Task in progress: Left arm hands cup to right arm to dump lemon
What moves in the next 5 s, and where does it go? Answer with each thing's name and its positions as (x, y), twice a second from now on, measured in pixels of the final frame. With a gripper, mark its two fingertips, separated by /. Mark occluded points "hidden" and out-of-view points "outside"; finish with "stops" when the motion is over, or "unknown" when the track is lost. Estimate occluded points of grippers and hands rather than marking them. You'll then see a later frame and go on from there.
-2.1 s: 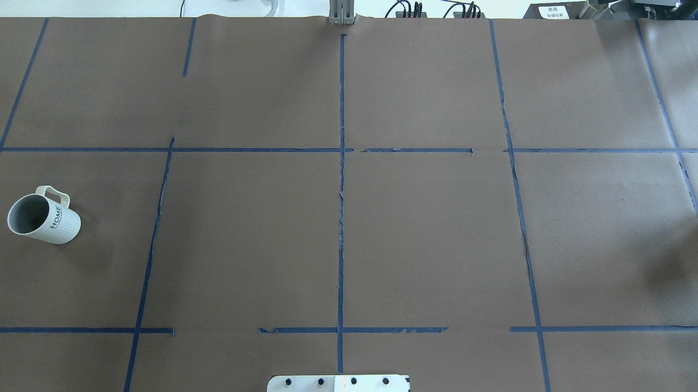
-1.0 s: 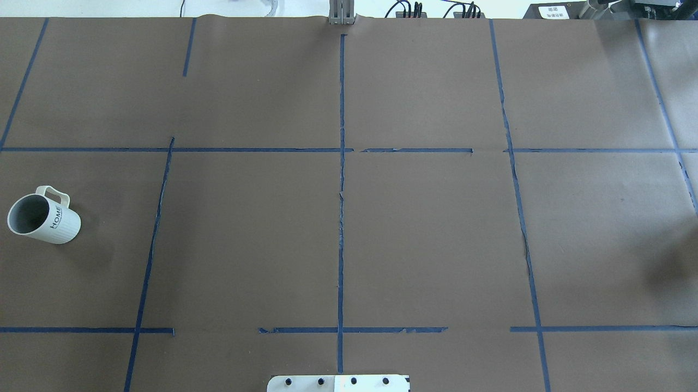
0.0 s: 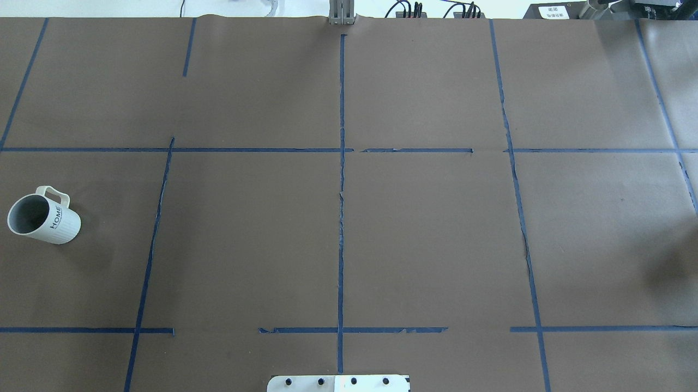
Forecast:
white mug: (45, 217) (46, 217) (48, 217) (49, 217) (114, 203) (180, 189) (251, 174) (329, 157) (358, 166) (380, 181) (390, 189)
robot's left gripper: outside outside outside/(32, 218) (27, 218)/(32, 218) (80, 200)/(82, 199) (182, 181)/(184, 181) (270, 175)/(272, 175) (312, 162)/(314, 161) (333, 174)/(335, 173) (354, 189)/(357, 188) (366, 199)/(368, 198)
robot's right gripper: outside outside outside outside outside (629, 156)/(661, 147) (494, 132)/(532, 122) (412, 167)/(454, 149) (379, 202)/(423, 180) (373, 212)/(416, 187) (374, 214)/(416, 188)

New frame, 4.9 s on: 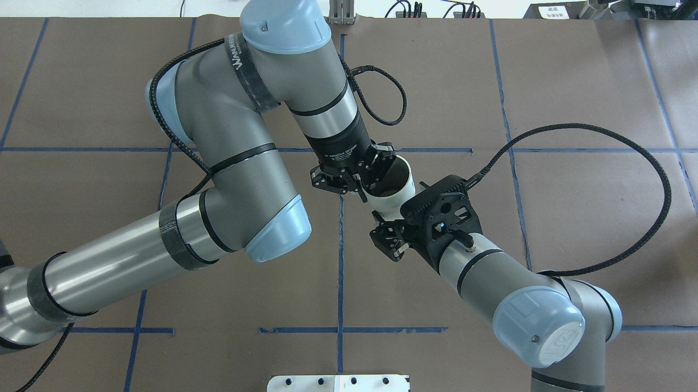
white mug: (389, 188) (394, 192) (398, 194) (400, 191) (431, 183) (539, 162) (628, 138) hidden hidden hidden hidden
lemon: hidden (398, 201) (401, 201) (402, 198) (433, 194) (497, 183) hidden hidden hidden hidden hidden
robot's left gripper: (365, 198)/(367, 198) (371, 204)/(374, 203) (377, 208)/(379, 207) (365, 209)/(393, 199) (322, 182)/(375, 162) (297, 188)/(349, 167) (292, 189)/(345, 168) (286, 190)/(338, 169) (283, 191)/(335, 169) stops
robot's right gripper: (374, 214)/(416, 187) (375, 215)/(417, 188) (376, 214)/(415, 188) (379, 210)/(415, 185) (407, 206)/(444, 182) (506, 179)/(545, 162) (609, 161)/(644, 151) outside outside outside outside

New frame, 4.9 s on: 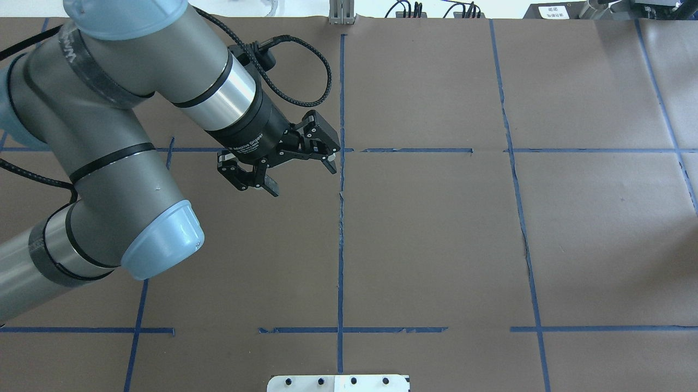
white mug: hidden hidden hidden hidden hidden (688, 80) (626, 69) (512, 91) (426, 146) (373, 180) (359, 187)
robot's left gripper: (278, 191)/(331, 170) (278, 190)/(331, 168) (276, 190)/(330, 168) (271, 193)/(325, 171) (269, 194)/(323, 172) (268, 190)/(321, 168) (266, 181)/(318, 159) (267, 176)/(318, 155) (282, 167)/(333, 146) (290, 166)/(342, 144) (304, 195)/(356, 175)
robot's right gripper: outside outside outside outside outside outside/(665, 92) (583, 58)/(581, 85) (467, 98)/(495, 103) (370, 166)/(410, 159) (344, 197)/(386, 184) (335, 196)/(377, 179)

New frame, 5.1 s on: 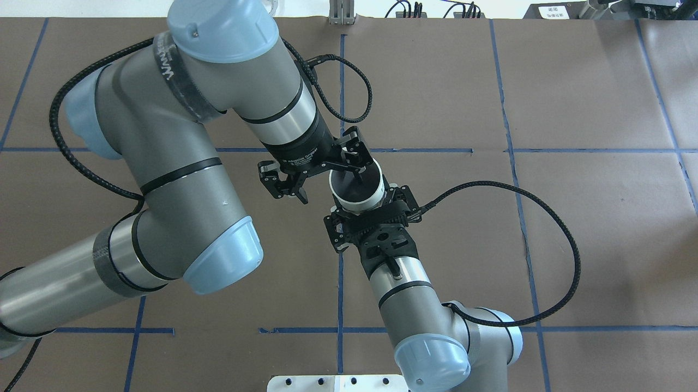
white mug: (358, 187) (358, 186) (357, 186) (355, 177) (319, 167) (237, 169) (120, 201) (64, 210) (47, 220) (48, 225) (52, 225)
robot's left gripper: (306, 198)/(357, 179) (319, 203)/(352, 191) (333, 200)/(336, 198) (333, 197)/(335, 196) (302, 162)/(305, 161) (205, 181)/(208, 180) (82, 208)/(85, 208) (22, 219)/(25, 219) (6, 235)/(9, 234) (14, 235)/(17, 235) outside/(12, 209)
robot's right gripper: (334, 195)/(376, 179) (335, 195)/(376, 178) (334, 196)/(376, 179) (335, 203)/(380, 183) (337, 210)/(379, 190) (375, 195)/(418, 173) (466, 162)/(505, 141) (579, 143)/(614, 131) (612, 150)/(646, 140) (616, 154)/(650, 143) (636, 156)/(669, 148)

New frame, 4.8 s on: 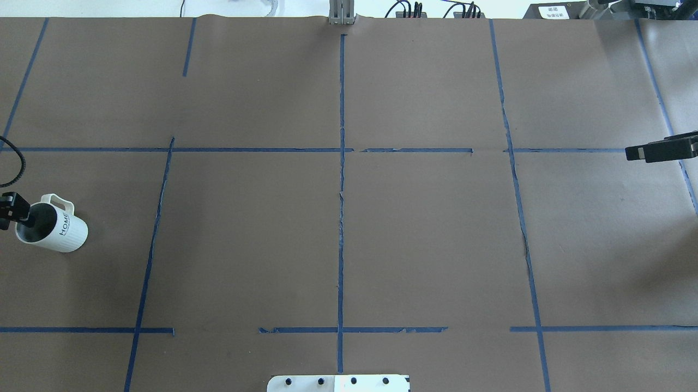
robot's left gripper: (2, 229)/(22, 227) outside outside outside outside outside outside outside outside outside outside
robot's right gripper: (622, 154)/(656, 145) (669, 169)/outside outside outside outside outside outside outside outside outside outside

